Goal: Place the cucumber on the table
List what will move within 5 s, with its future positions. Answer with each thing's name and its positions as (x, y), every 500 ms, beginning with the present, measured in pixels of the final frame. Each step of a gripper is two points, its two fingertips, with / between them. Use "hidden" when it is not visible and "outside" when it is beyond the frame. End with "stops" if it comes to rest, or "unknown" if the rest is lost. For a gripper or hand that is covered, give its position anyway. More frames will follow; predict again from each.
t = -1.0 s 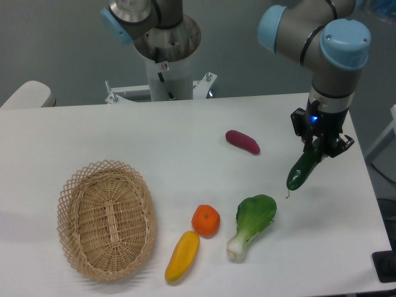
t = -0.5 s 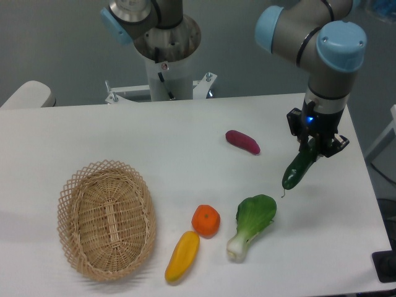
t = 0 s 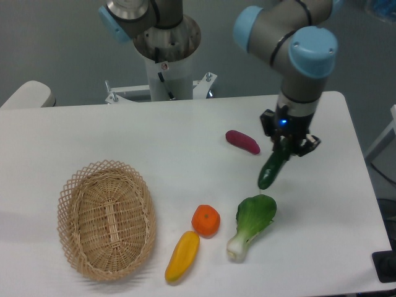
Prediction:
green cucumber: (276, 163) (224, 164) (193, 160) (189, 158) (190, 161) (191, 165) (192, 168) stops
gripper: (287, 154)/(281, 150) (233, 157)/(227, 153) (202, 156)/(198, 151) (198, 155)/(195, 150) (198, 158)/(194, 153) (200, 162)/(195, 157) (200, 164)/(195, 157) (213, 175)/(195, 151) (254, 172)/(227, 150) (319, 161)/(285, 142) (367, 139)/(336, 118)

